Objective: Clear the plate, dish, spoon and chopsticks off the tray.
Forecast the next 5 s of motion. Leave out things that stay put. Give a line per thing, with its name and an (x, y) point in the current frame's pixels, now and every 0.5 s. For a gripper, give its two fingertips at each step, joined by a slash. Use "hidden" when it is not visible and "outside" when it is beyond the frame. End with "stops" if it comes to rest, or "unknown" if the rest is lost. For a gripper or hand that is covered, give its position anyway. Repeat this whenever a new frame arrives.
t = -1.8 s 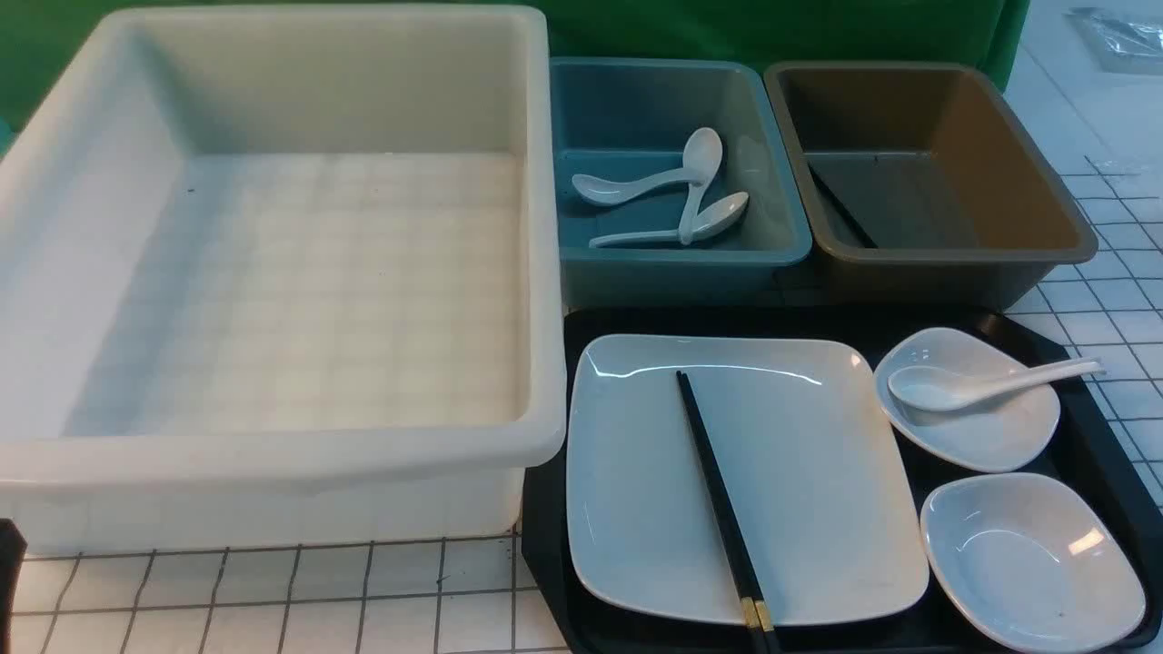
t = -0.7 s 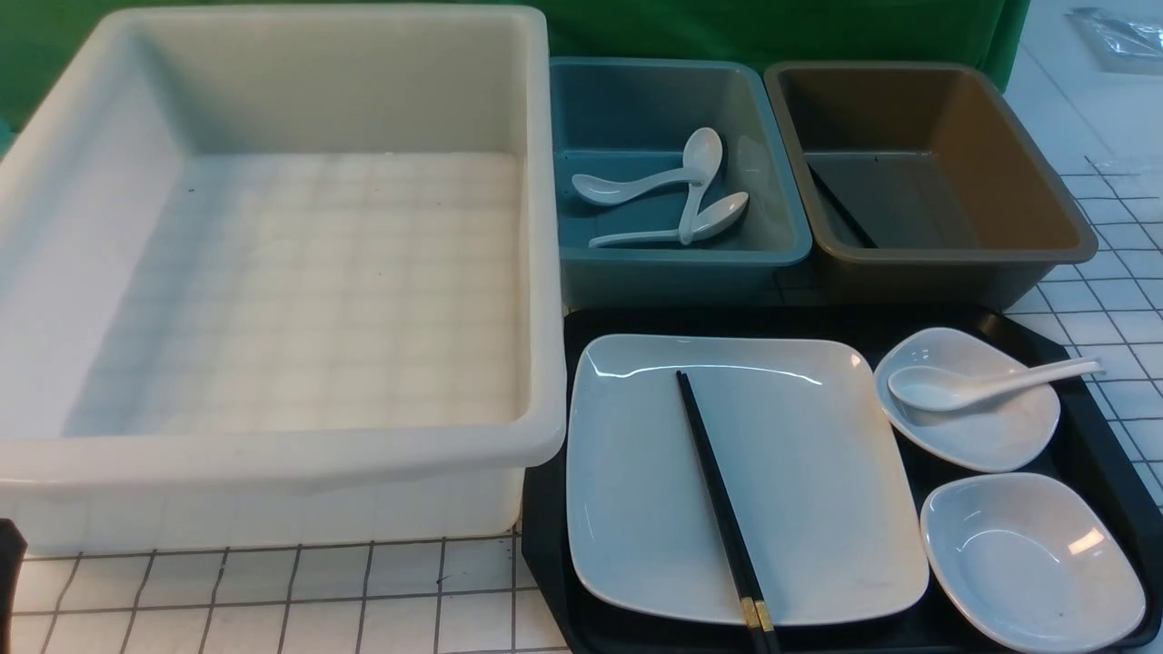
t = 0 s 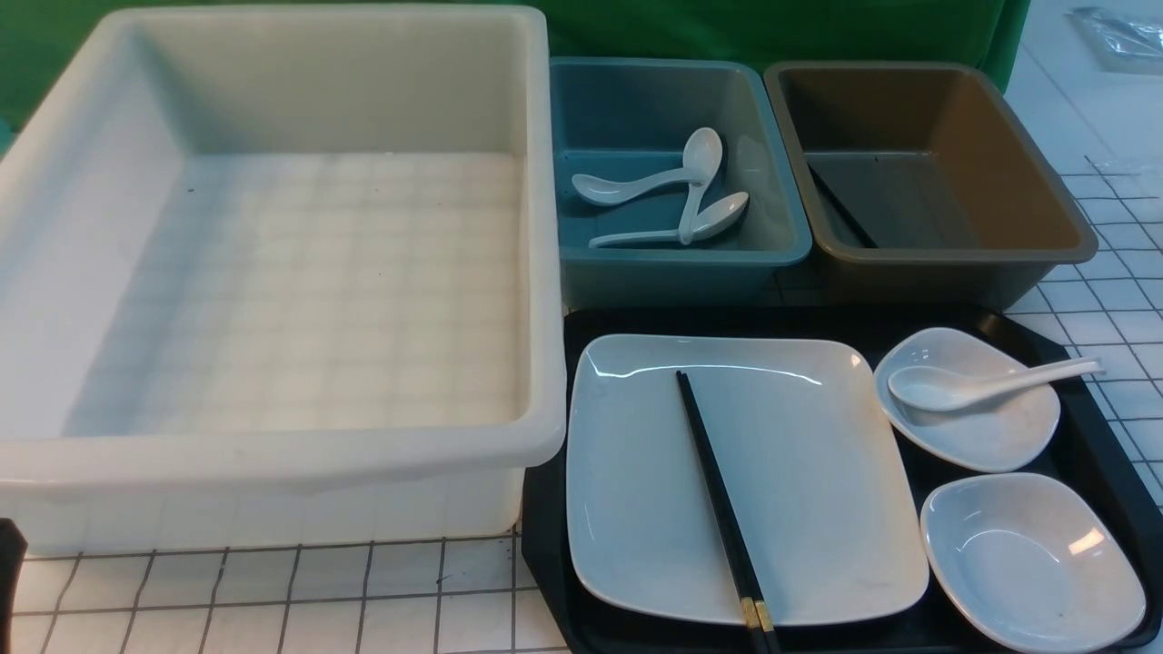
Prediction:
robot's left gripper: outside outside outside outside outside outside (132, 436)/(132, 436) (237, 484)/(238, 484) (244, 440)/(245, 440) (483, 505)/(483, 505) (603, 524)/(603, 524)
robot's right gripper: outside outside outside outside outside outside outside (974, 446)/(1004, 441) (755, 507)/(810, 477) (706, 536)/(772, 504) (694, 528)/(759, 497)

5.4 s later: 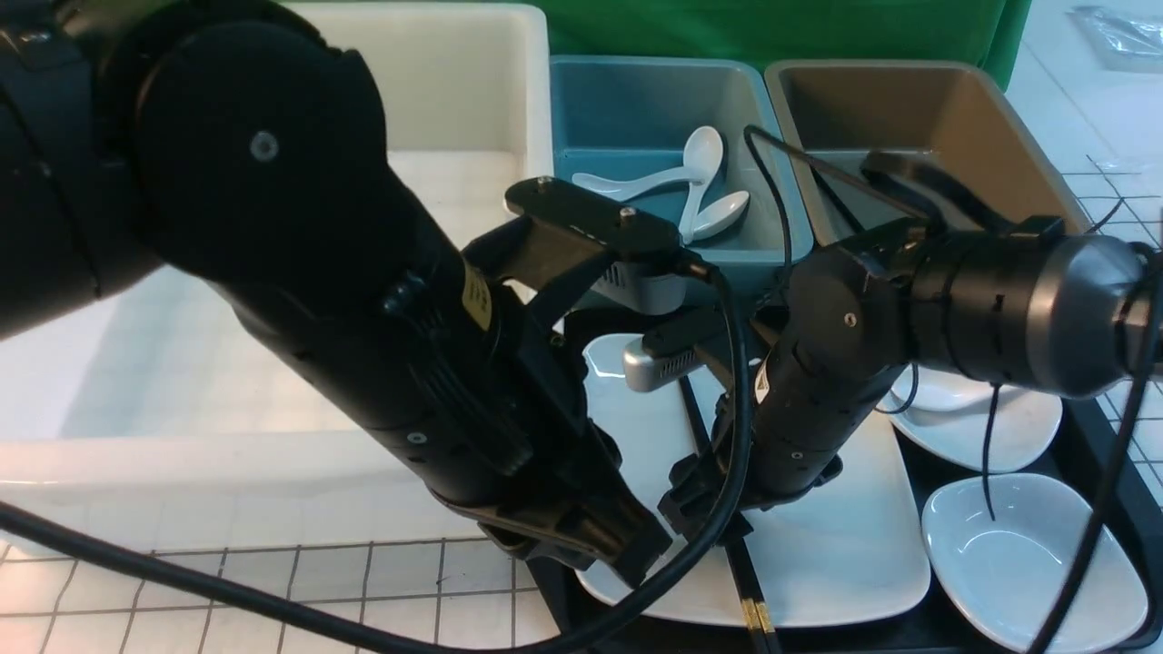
black chopsticks with gold bands: (727, 514) (770, 482) (875, 348) (955, 105) (888, 197) (885, 200) stops
white soup spoon: (981, 385) (981, 385) (981, 385) (981, 385) (981, 385) (981, 385) (981, 385) (993, 381) (1007, 377) (1021, 372) (881, 158)
robot's left gripper: (612, 533)/(612, 533) (606, 536)/(606, 536) (684, 405)/(684, 405) (763, 186)/(763, 186) (742, 263)/(742, 264) (726, 343)/(726, 343) (689, 442)/(689, 443) (695, 433)/(695, 433) (701, 421)/(701, 421) (709, 404)/(709, 405) (744, 275)/(745, 276)
robot's right gripper: (689, 531)/(753, 501) (712, 529)/(730, 520) (852, 313)/(872, 306) (937, 46)/(957, 44) (886, 165)/(922, 161) (976, 231)/(1006, 222) (993, 385)/(1011, 369) (964, 400)/(998, 352) (952, 420)/(979, 379) (977, 399)/(997, 371) (874, 21)/(918, 4)

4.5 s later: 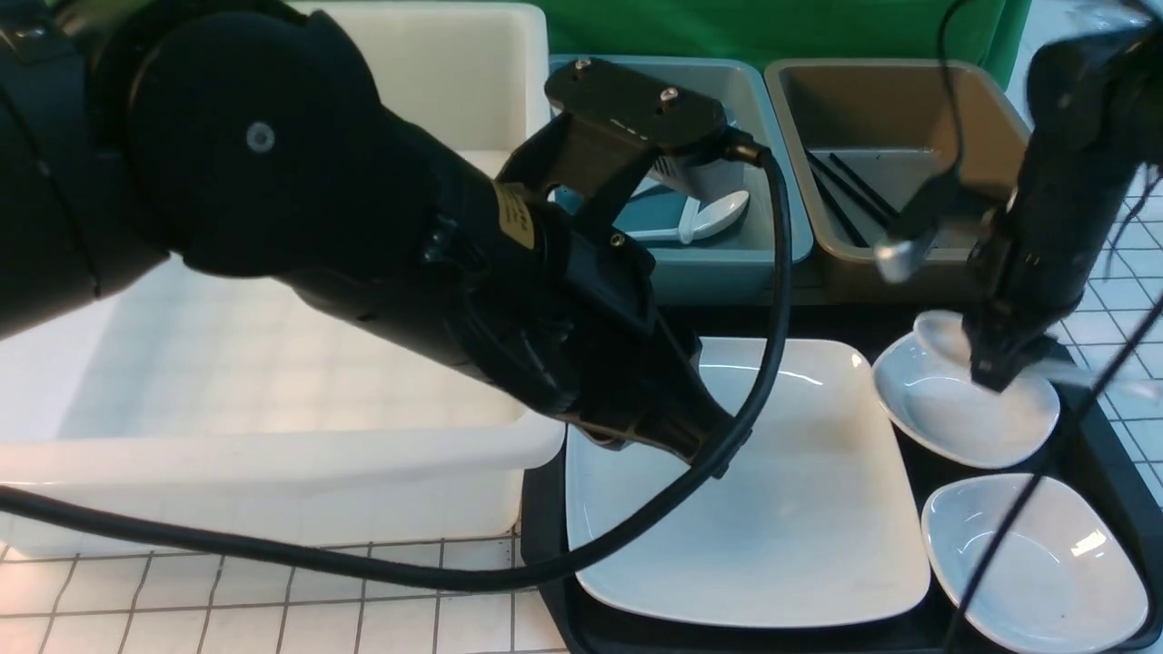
white soup spoon: (1021, 358) (871, 144) (771, 79) (698, 92) (673, 166) (654, 220) hidden hidden hidden hidden hidden
small white dish: (1032, 561) (1032, 561) (1032, 561) (1032, 561) (1032, 561) (1032, 561) (1032, 561) (1032, 561) (1034, 559) (1044, 546) (1075, 433)
robot's left gripper: (710, 401)/(711, 401) (745, 262)/(745, 262) (609, 210)/(610, 210) (596, 213)/(597, 214) (592, 237)/(593, 237) (590, 289)/(590, 289) (708, 539)/(709, 539) (720, 549)/(720, 549) (713, 558)/(713, 558) (713, 558)/(713, 559) (698, 506)/(699, 507)
robot's right gripper: (981, 385)/(1002, 356) (863, 14)/outside (673, 85)/(710, 72) (670, 88)/(711, 73) (684, 39)/(738, 18) (958, 97)/(964, 95) (988, 599)/(1037, 557) (936, 630)/(995, 584) (935, 614)/(993, 575) (962, 610)/(984, 594) (1037, 454)/(1048, 448)

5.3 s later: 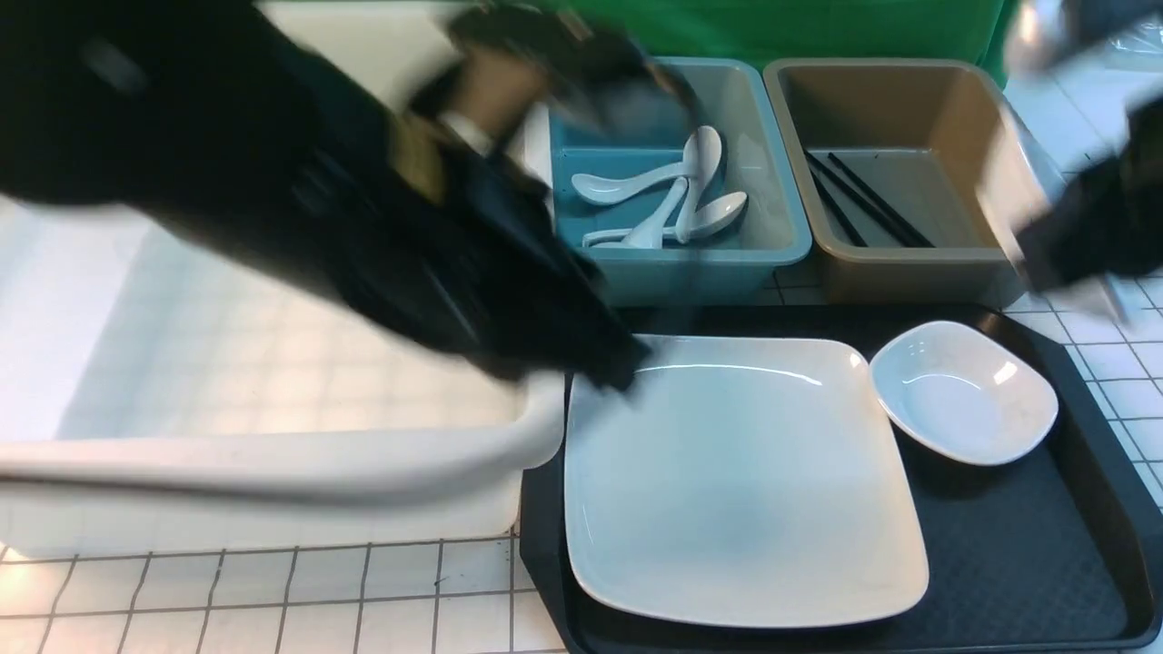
small white dish: (1050, 218) (585, 114) (363, 265) (389, 361) (379, 378) (367, 389) (383, 398) (389, 403) (380, 405) (382, 405) (390, 405)
small white dish: (965, 394) (965, 394) (965, 394) hidden hidden (965, 394) (965, 394) (975, 391) (1003, 348) (778, 121) (482, 182)
robot's left gripper: (612, 350)/(613, 350) (65, 124)/(66, 124) outside (44, 293)/(45, 293) (87, 287)/(88, 287) (256, 289)/(256, 289) (266, 238)/(267, 238) (291, 268)/(292, 268) (291, 270)/(291, 270) (216, 237)/(216, 237) (27, 279)/(28, 279)
robot's right gripper: (1031, 247)/(1043, 241) (503, 43)/(514, 39) (341, 309)/(349, 304) (350, 372)/(373, 358) (416, 252)/(453, 227) (917, 151)/(927, 144) (945, 471)/(990, 420) (933, 486)/(966, 440) (984, 419)/(990, 412) (822, 4)/outside (373, 245)/(380, 238)

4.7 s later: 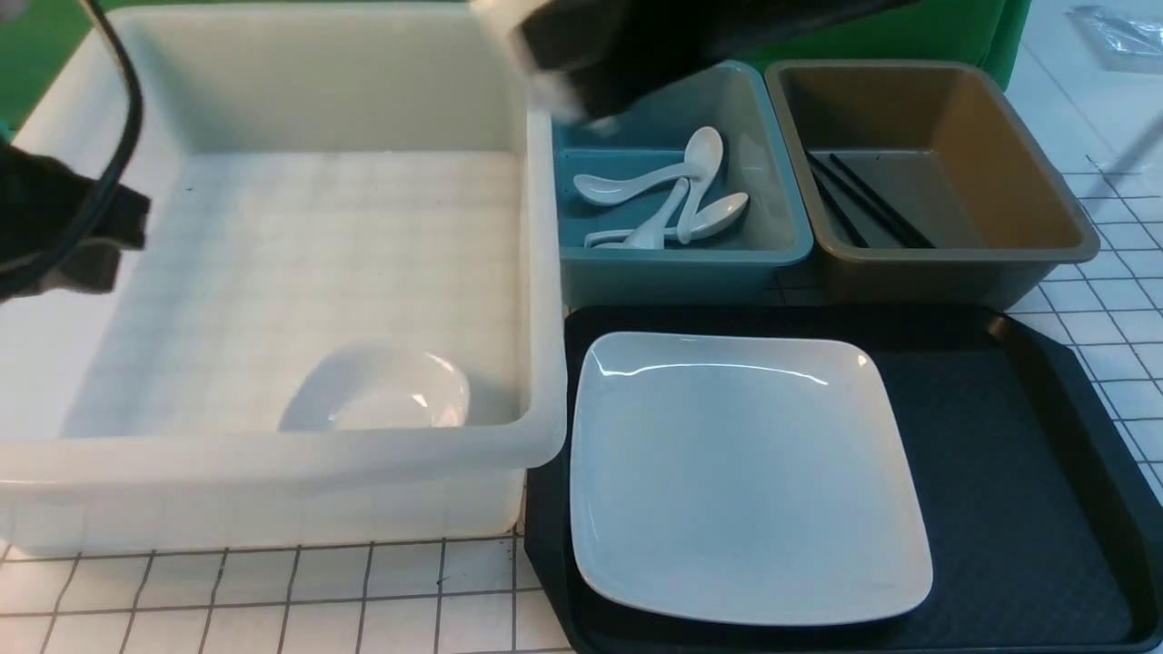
small white dish: (376, 405) (402, 405) (411, 407) stops
small white dish: (541, 40) (429, 306) (409, 378) (414, 393) (418, 405) stops
white square plate: (747, 478) (747, 478) (747, 478) (747, 478) (747, 478) (747, 478) (737, 470) (725, 454) (800, 442) (839, 385) (736, 252)
robot's left gripper: (113, 248)/(114, 248) (15, 277)/(16, 277) (49, 273)/(49, 273) (87, 274)/(88, 274) (272, 261)/(272, 261) (480, 361)/(480, 362) (457, 376)/(458, 376) (455, 382)/(455, 382) (449, 389)/(449, 389) (451, 381)/(452, 381) (430, 364)/(430, 365)
robot's right gripper: (534, 43)/(543, 37) (378, 366)/(385, 359) (363, 397)/(404, 361) (615, 108)/(625, 104) (1145, 256)/(1149, 256) (987, 520)/(1023, 534) (868, 553)/(918, 574) (854, 544)/(868, 547) (978, 489)/(986, 493) (1073, 451)/(1080, 454) (1096, 361)/(1103, 363)

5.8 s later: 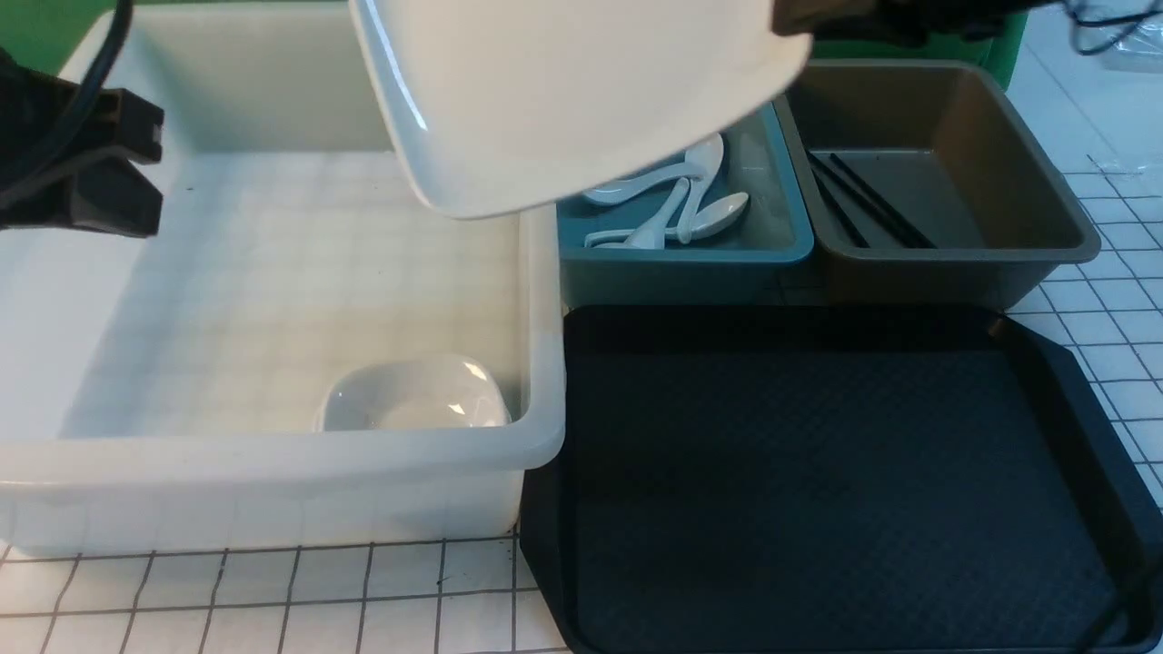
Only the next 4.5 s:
white square plate: (572, 40) (441, 81) (310, 123) (307, 201) (295, 286) (272, 318) (276, 305) stops
robot's left gripper: (154, 193)/(155, 193) (138, 188)/(138, 188) (138, 186)/(138, 186) (137, 182)/(138, 182) (136, 182)/(137, 182) (101, 223)/(101, 223) (232, 300)/(232, 300) (132, 270)/(132, 270) (120, 349)/(121, 349) (145, 375)/(146, 375)
robot's right gripper: (768, 4)/(775, 9) (474, 25)/(481, 30) (443, 130)/(450, 134) (448, 152)/(461, 160) (448, 142)/(466, 153) (478, 134)/(491, 139) (743, 100)/(747, 99) (801, 84)/(805, 82) stops

